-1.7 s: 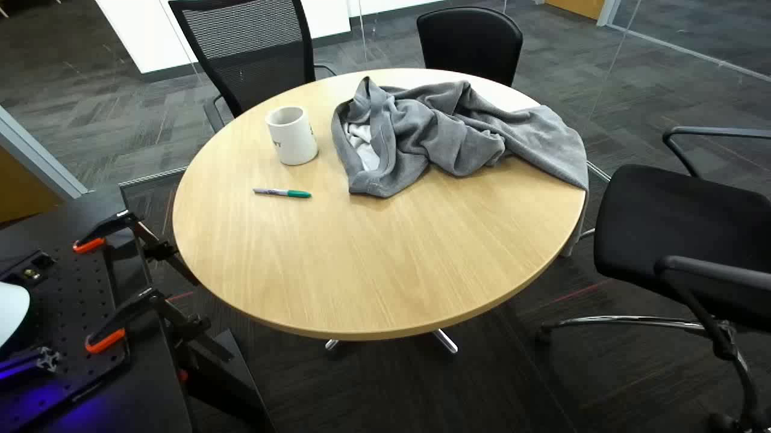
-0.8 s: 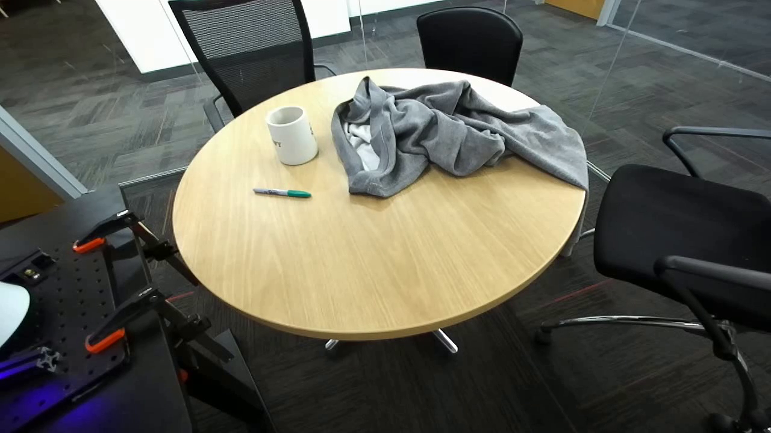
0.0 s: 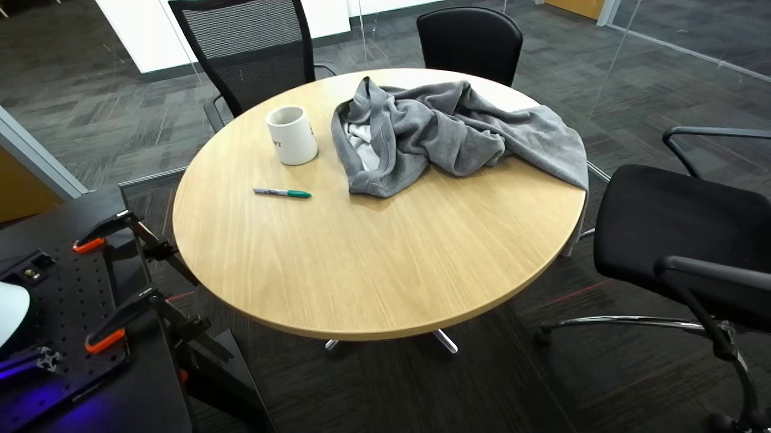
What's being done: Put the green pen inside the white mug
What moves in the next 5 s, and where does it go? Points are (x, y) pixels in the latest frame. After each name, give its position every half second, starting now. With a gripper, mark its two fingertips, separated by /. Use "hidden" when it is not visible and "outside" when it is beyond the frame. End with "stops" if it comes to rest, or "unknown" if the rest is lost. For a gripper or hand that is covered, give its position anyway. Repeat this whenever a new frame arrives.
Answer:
gripper: outside (230, 73)/(244, 48) (243, 97)/(257, 71) (245, 105)/(260, 78) (246, 133)/(263, 104) (247, 157)/(266, 128) (258, 177)/(277, 148) (272, 189)/(291, 160) (284, 195)/(301, 168) (290, 196)/(302, 178) (293, 196)/(300, 184)

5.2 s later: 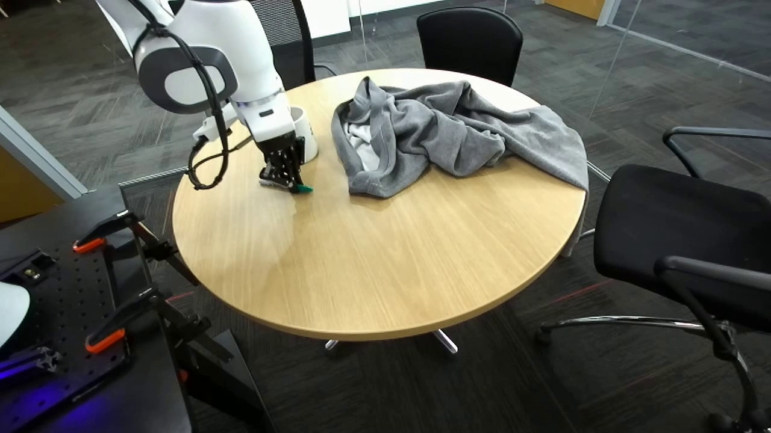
green pen with grey barrel: (286, 185) (280, 163) (257, 133) (206, 94) (172, 67) (183, 73) (194, 78) (207, 76) (221, 73) (234, 72) (245, 74)
gripper: (296, 191)/(299, 186) (297, 176)/(300, 171) (278, 137)/(280, 133) (225, 93)/(225, 90) (192, 63)/(191, 61) (208, 73)/(206, 72) (215, 79)/(213, 78) (228, 73)/(226, 73) (233, 72)/(233, 71) (241, 65)/(242, 65) (253, 66)/(254, 65)

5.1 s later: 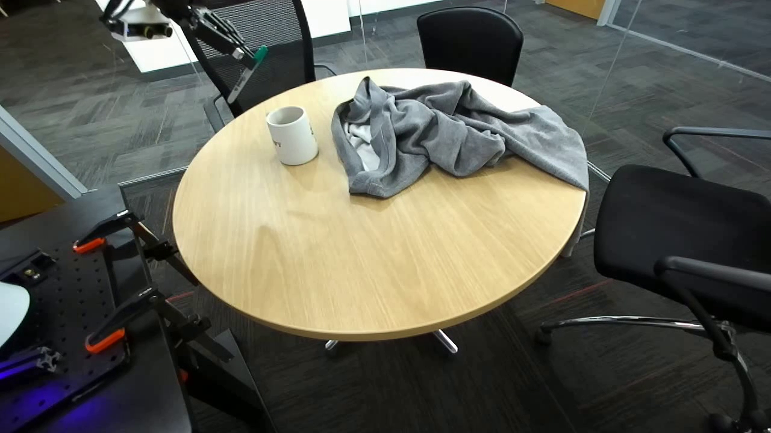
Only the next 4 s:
green pen with grey barrel: (247, 75) (257, 77) (266, 79) (275, 81) (282, 90) (289, 122) (290, 130) stops
gripper: (254, 66)/(256, 65) (262, 69)/(264, 68) (270, 64)/(273, 63) (278, 67)/(281, 65) (283, 82)/(286, 80) (279, 85)/(289, 77) (263, 54)/(283, 42) outside outside

